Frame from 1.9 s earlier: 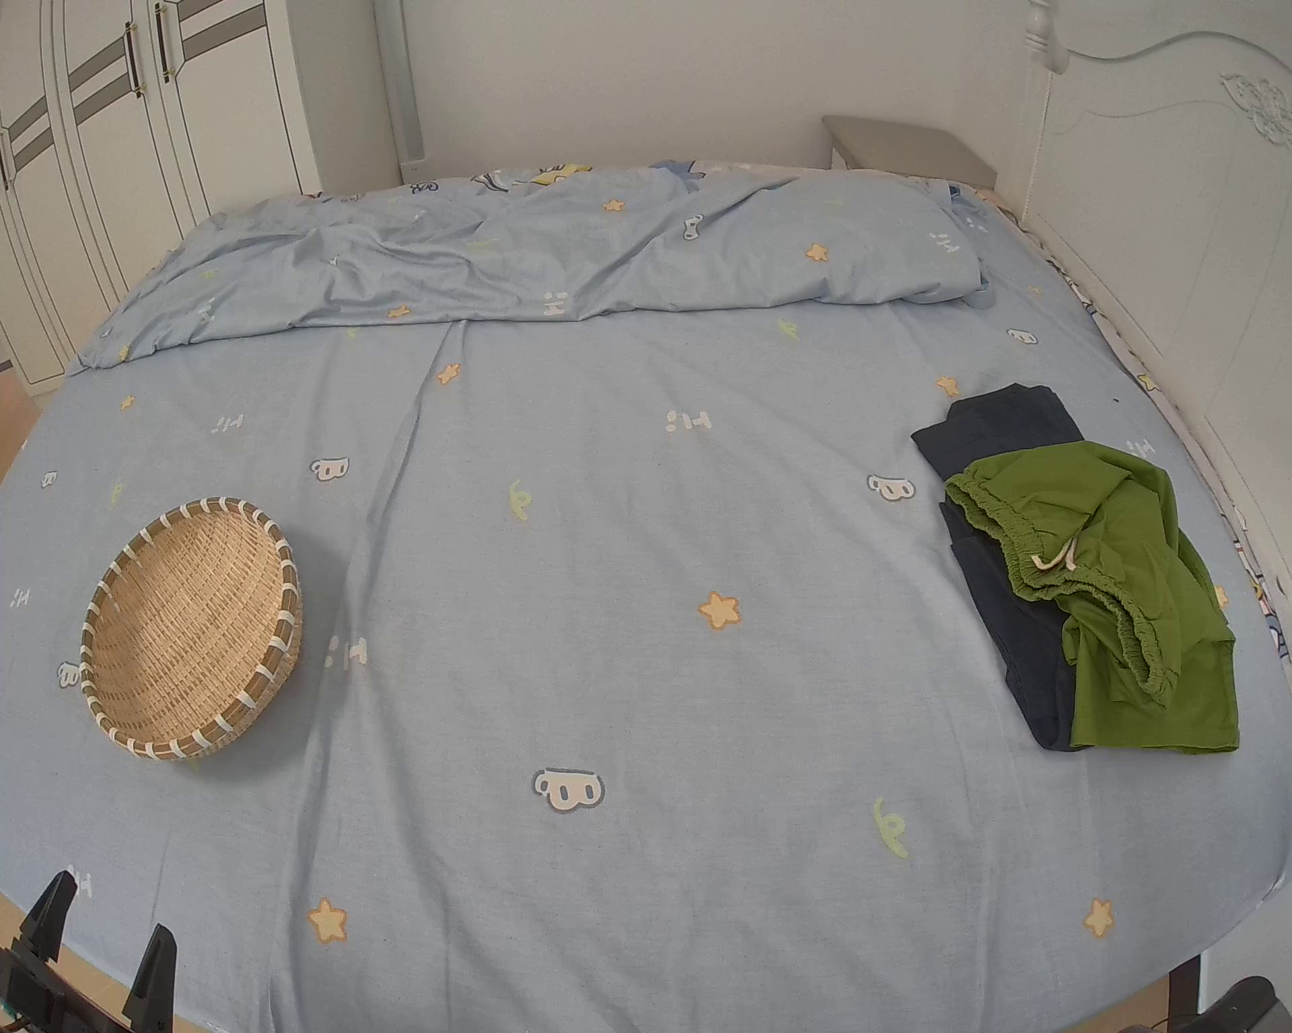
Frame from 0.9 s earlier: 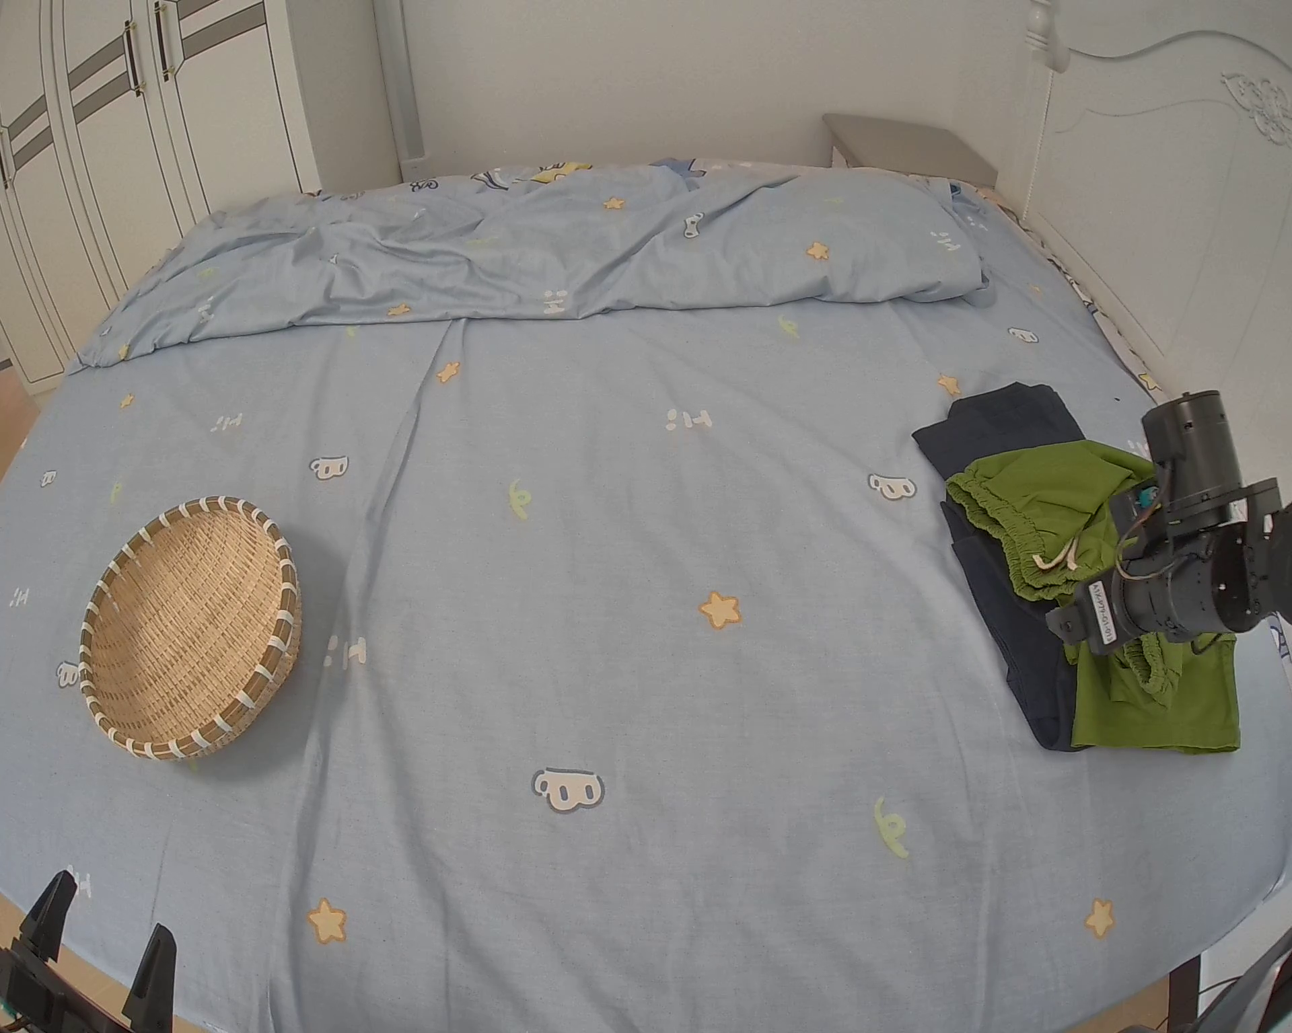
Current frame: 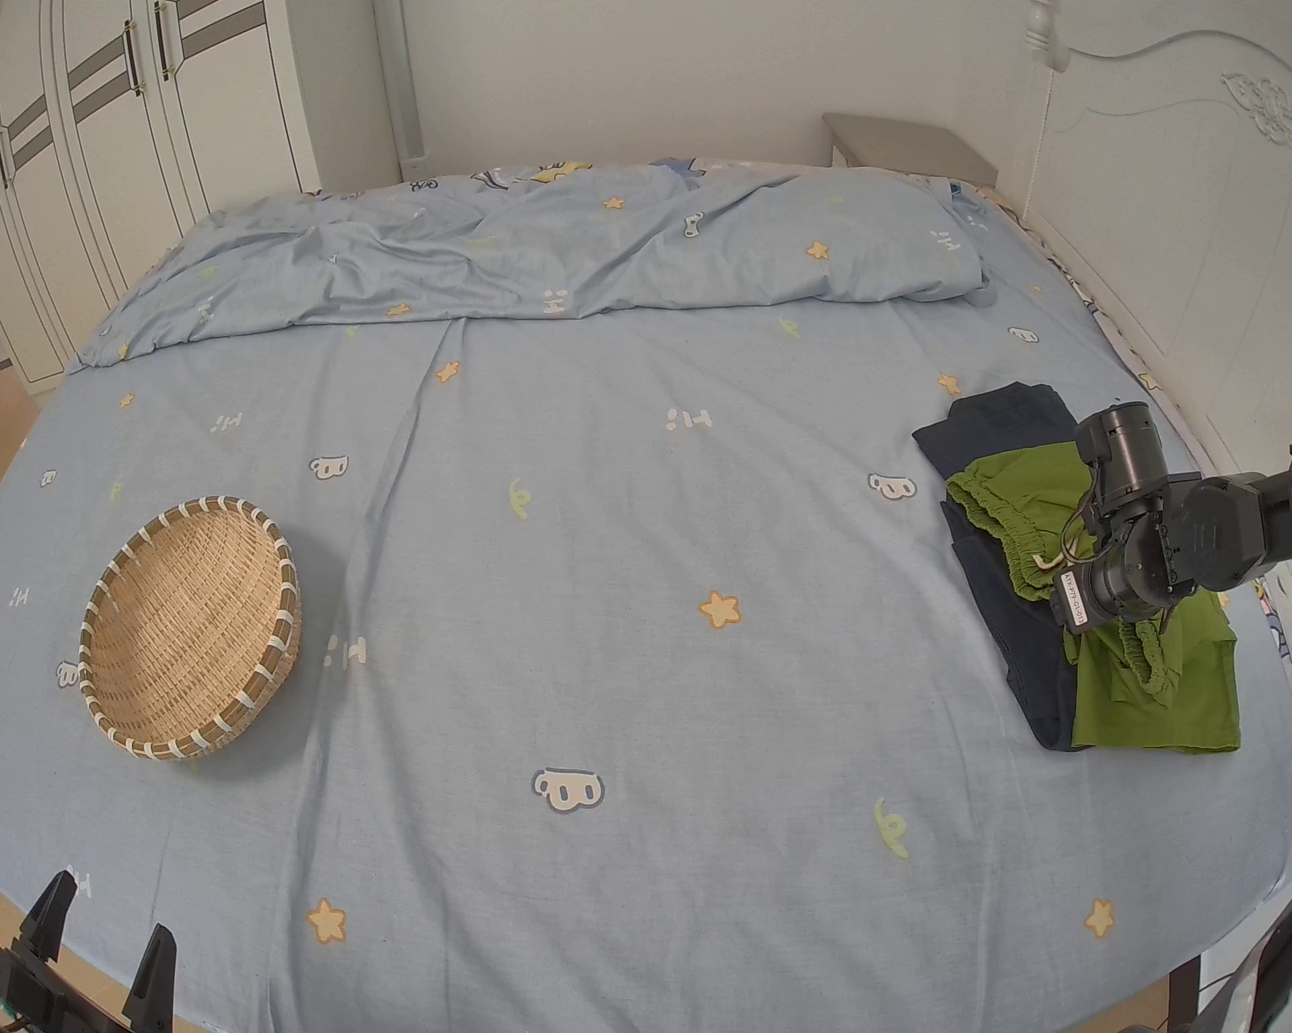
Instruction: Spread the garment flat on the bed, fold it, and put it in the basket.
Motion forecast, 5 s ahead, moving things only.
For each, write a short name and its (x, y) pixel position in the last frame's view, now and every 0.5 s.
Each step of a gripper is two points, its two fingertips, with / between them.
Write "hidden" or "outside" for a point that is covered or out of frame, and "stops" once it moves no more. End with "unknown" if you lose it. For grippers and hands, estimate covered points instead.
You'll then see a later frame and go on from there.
green drawstring shorts: (1112, 595) (1110, 591) (1100, 591) (963, 691) (845, 744) (795, 747) stops
robot's left gripper: (65, 868)/(156, 922) (65, 868)/(156, 922) (65, 868)/(156, 922) (65, 868)/(156, 922) (65, 868)/(157, 923) (65, 867)/(157, 923) (16, 824)/(88, 906) (155, 772)/(212, 833) (331, 796)/(388, 810) (399, 842)/(452, 845) (422, 843)/(467, 841)
robot's right gripper: (1055, 605)/(1128, 567) (1083, 577)/(1093, 572) (1037, 573)/(1048, 570) (808, 629)/(825, 629) (551, 619)/(572, 620) (412, 732)/(577, 720) (492, 709)/(662, 706) (770, 661)/(896, 682) (980, 766)/(1051, 795) (1030, 863)/(1063, 883) (1036, 866)/(1068, 886)

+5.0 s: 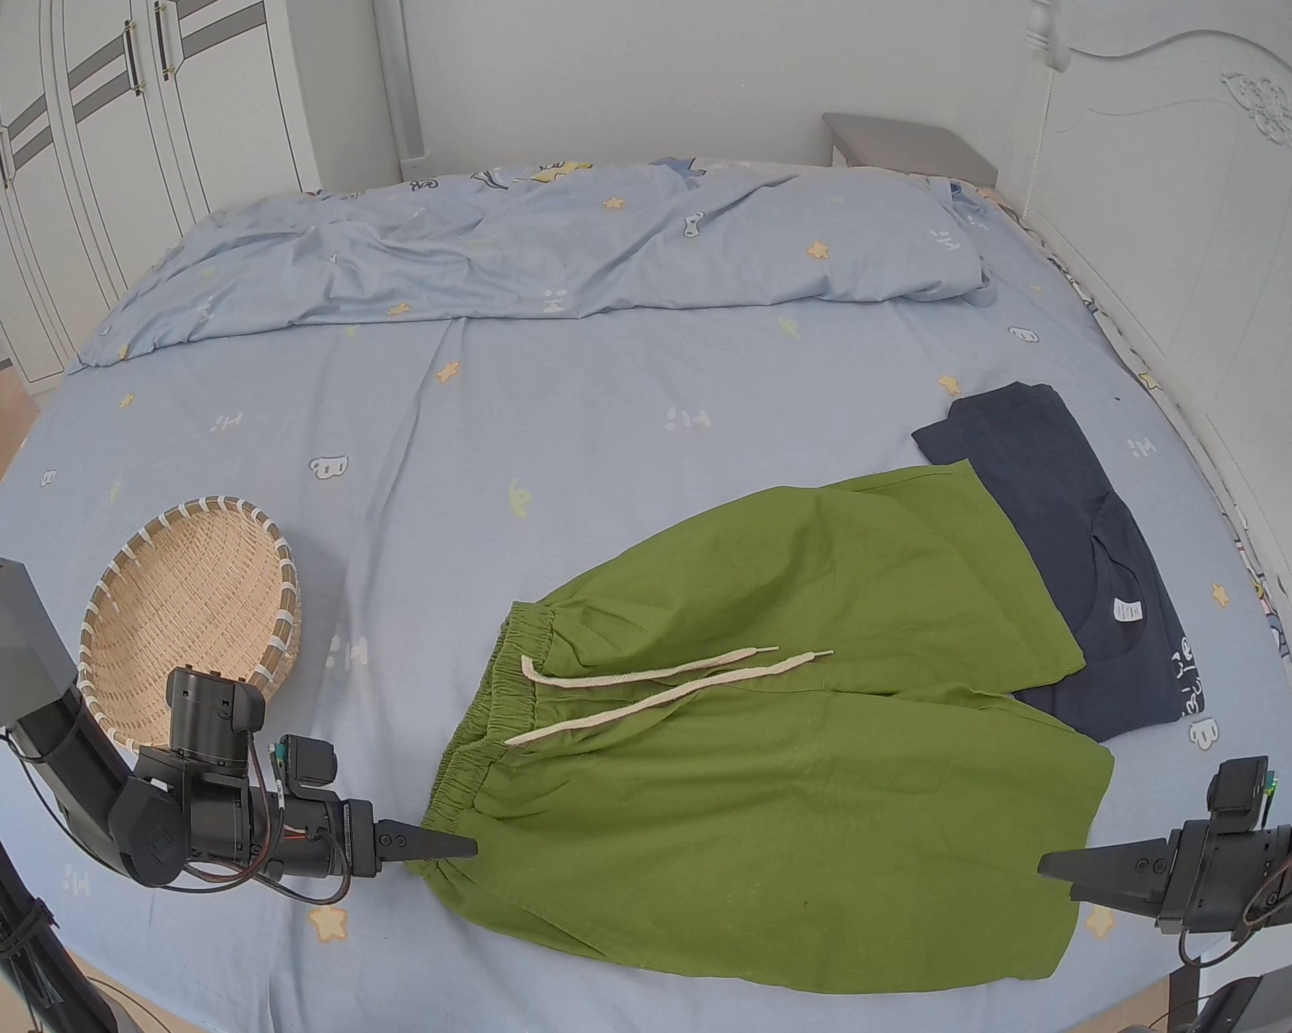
green drawstring shorts: (789, 743) (783, 746) (763, 748) (754, 749) (753, 749) (737, 753) (709, 761) (698, 769) stops
robot's left gripper: (422, 843)/(467, 841) (420, 849)/(425, 848) (369, 844)/(374, 843) (362, 831)/(367, 830) (361, 827)/(366, 827) (339, 843)/(344, 842) (311, 892)/(316, 890) (314, 951)/(320, 950) (316, 960)/(321, 959) (296, 966)/(345, 957) (267, 907)/(303, 870)
robot's right gripper: (1036, 866)/(1068, 886) (1021, 906)/(1061, 921) (999, 953)/(1058, 955) (973, 952)/(1031, 959) (953, 965)/(999, 970) (974, 970)/(978, 970) (965, 913)/(968, 914) (984, 906)/(987, 906) (983, 913)/(986, 914) (960, 913)/(1011, 920) (991, 871)/(1037, 876)

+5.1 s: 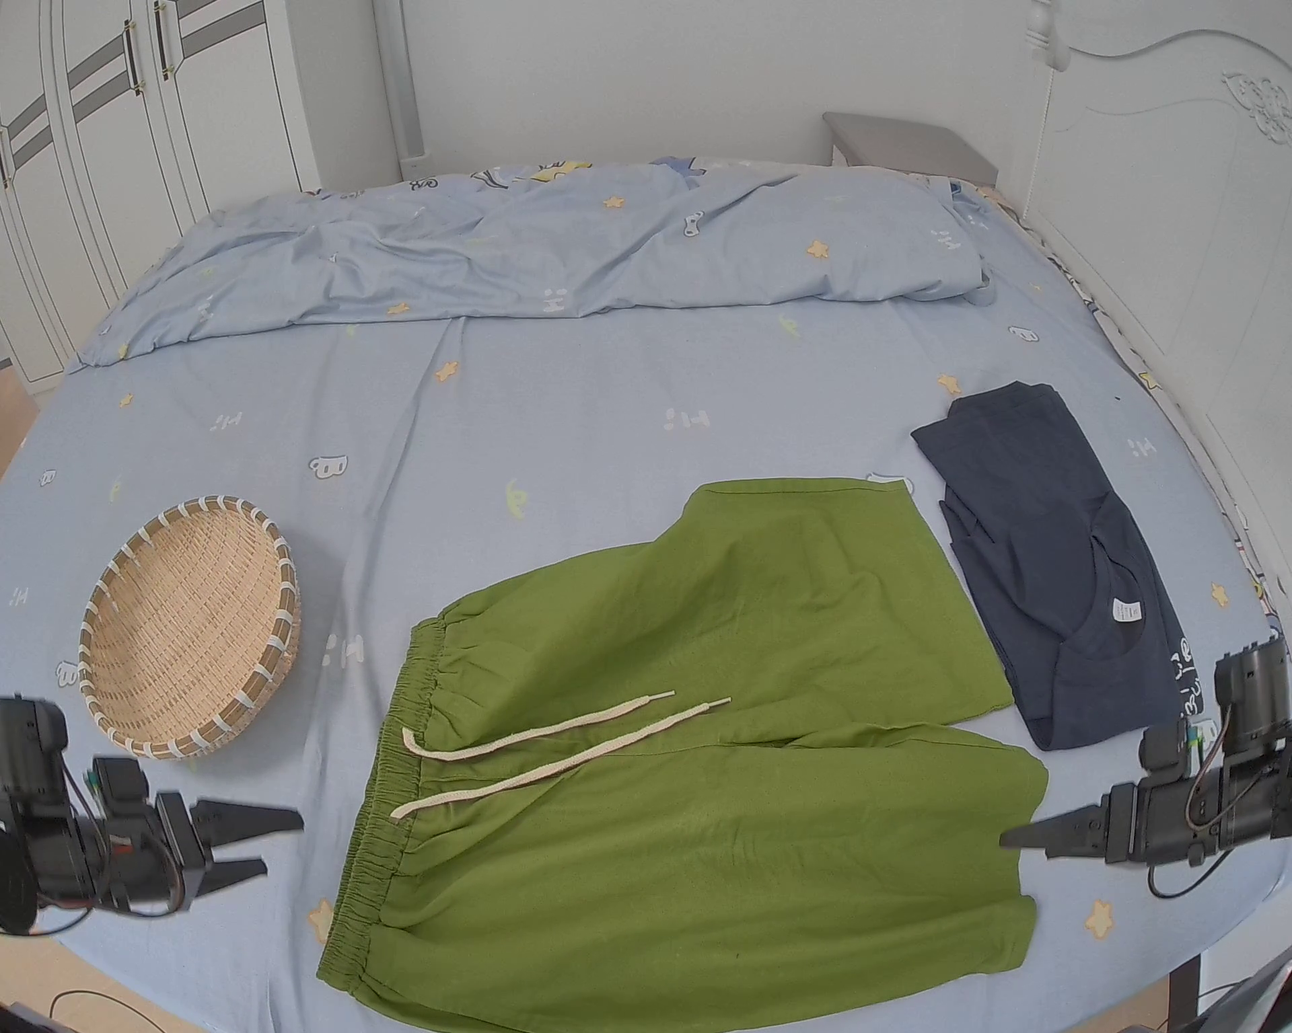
green drawstring shorts: (698, 775) (698, 775) (698, 775) (698, 775) (697, 771) (691, 761) (682, 752) (678, 749) (678, 749) (678, 747) (676, 726)
robot's left gripper: (259, 859)/(291, 811) (311, 624)/(356, 556) (400, 619)/(452, 557) (413, 649)/(466, 590) (441, 625)/(446, 619) (412, 542)/(417, 535) (385, 523)/(391, 517) (382, 534)/(388, 528) (383, 538)/(389, 532) (384, 539)/(390, 533) (370, 528)/(376, 522)
robot's right gripper: (998, 839)/(1042, 847) (1012, 546)/(1055, 579) (957, 479)/(1004, 508) (950, 492)/(997, 519) (949, 493)/(997, 520) (945, 466)/(994, 492) (912, 464)/(962, 487) (876, 490)/(924, 507) (862, 503)/(906, 517) (882, 512)/(885, 513) (890, 438)/(893, 440)

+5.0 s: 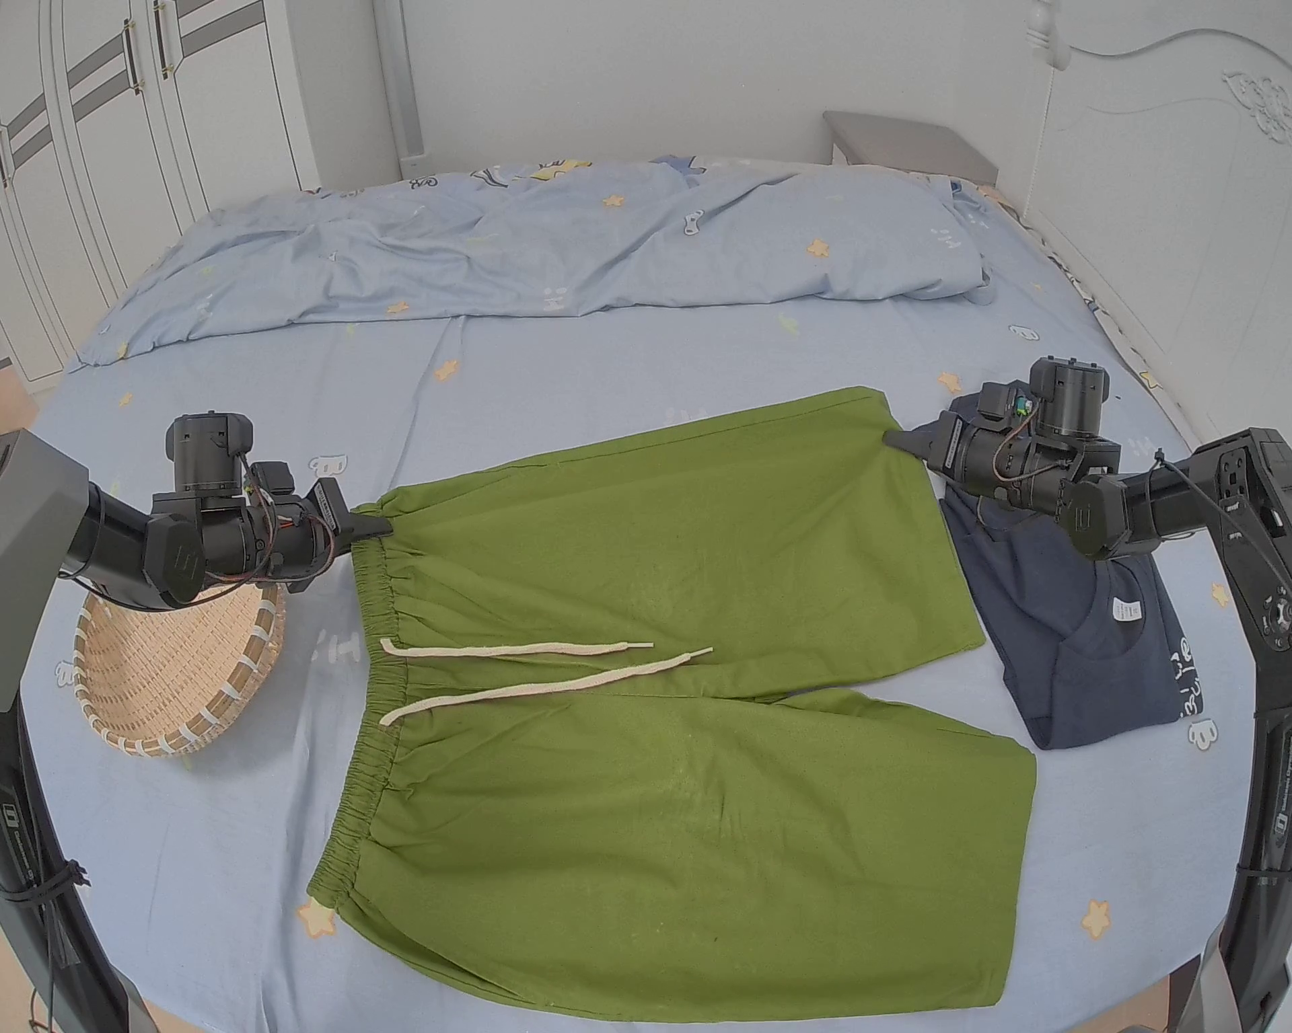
robot's left gripper: (370, 528)/(376, 522) (365, 526)/(374, 516) (350, 539)/(401, 487) (342, 599)/(398, 543) (363, 826)/(426, 792) (343, 863)/(403, 837) (334, 847)/(388, 819) (373, 899)/(432, 881) (412, 942)/(480, 936) (414, 952)/(482, 944) (365, 892)/(420, 869)
robot's right gripper: (890, 438)/(893, 440) (880, 430)/(901, 442) (872, 422)/(919, 450) (931, 487)/(977, 525) (967, 658)/(1013, 693) (961, 758)/(1006, 785) (950, 741)/(981, 781) (941, 671)/(967, 708) (974, 669)/(993, 700) (1033, 646)/(1050, 683) (960, 744)/(981, 762)

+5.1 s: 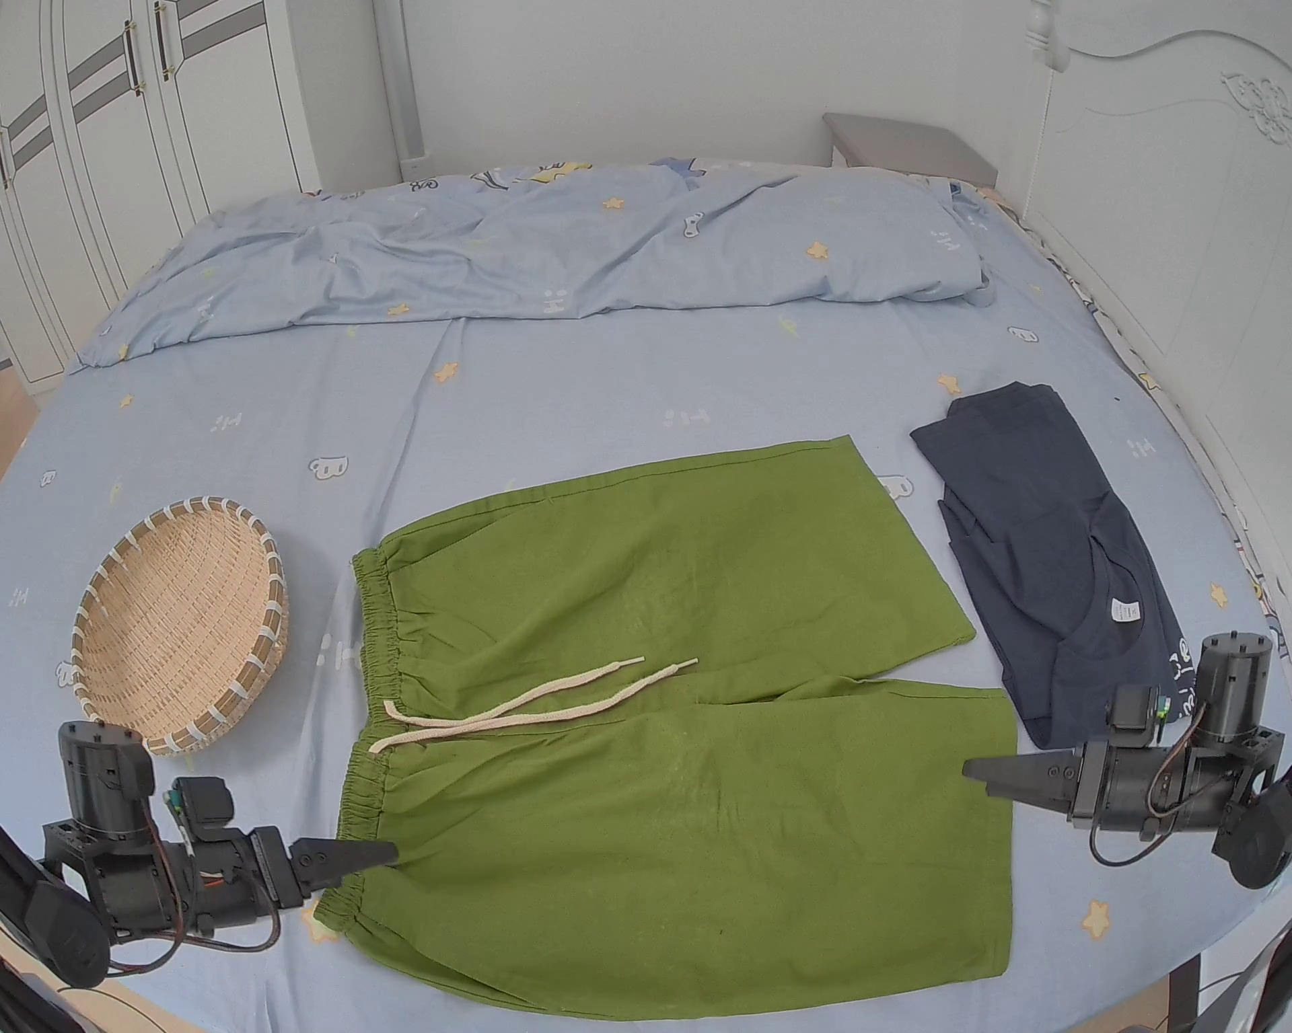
green drawstring shorts: (672, 730) (672, 730) (672, 730) (673, 730) (673, 730) (674, 730) (675, 731) (676, 741) (675, 777) (674, 754) (682, 642)
robot's left gripper: (335, 868)/(387, 844) (310, 873)/(360, 857) (346, 907)/(390, 896) (363, 903)/(370, 901) (367, 908)/(373, 907) (368, 907)/(374, 905) (365, 904)/(371, 902) (359, 906)/(364, 905) (330, 993)/(335, 990) (310, 914)/(314, 910) (300, 730)/(305, 722)
robot's right gripper: (959, 769)/(981, 785) (957, 821)/(983, 832) (957, 818)/(984, 829) (972, 853)/(1004, 864) (970, 936)/(1014, 924) (936, 984)/(976, 963) (947, 958)/(968, 950) (979, 972)/(981, 972) (1001, 1005)/(1003, 1004) (1028, 853)/(1030, 853) (1041, 551)/(1043, 554)

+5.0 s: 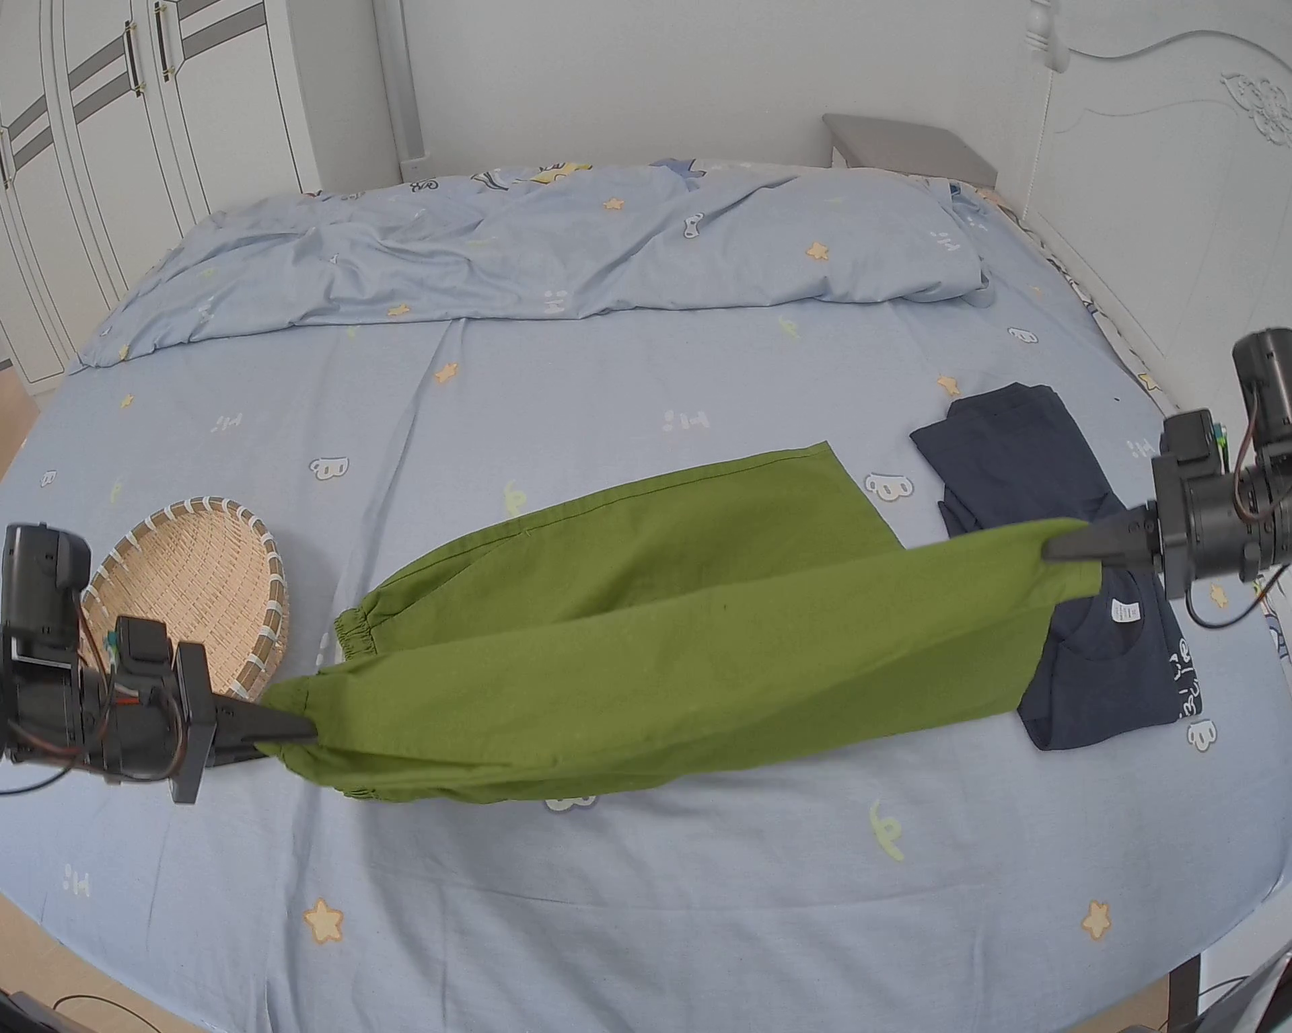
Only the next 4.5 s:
green drawstring shorts: (682, 642) (674, 630) (665, 618) (658, 610) (653, 610) (652, 614) (650, 614) (649, 615) stops
robot's left gripper: (300, 730)/(305, 722) (309, 626)/(314, 615) (320, 639)/(325, 629) (324, 615)/(329, 605) (328, 612)/(333, 602) (318, 641)/(363, 561) (353, 641)/(398, 554) (392, 619)/(436, 533) (401, 541)/(433, 450) (390, 547)/(419, 457)
robot's right gripper: (1041, 551)/(1043, 554) (986, 421)/(989, 425) (935, 418)/(939, 423) (916, 424)/(919, 428) (889, 438)/(892, 442) (835, 425)/(884, 470) (832, 425)/(882, 472) (833, 425)/(882, 473) (831, 427)/(880, 475) (829, 442)/(878, 490)

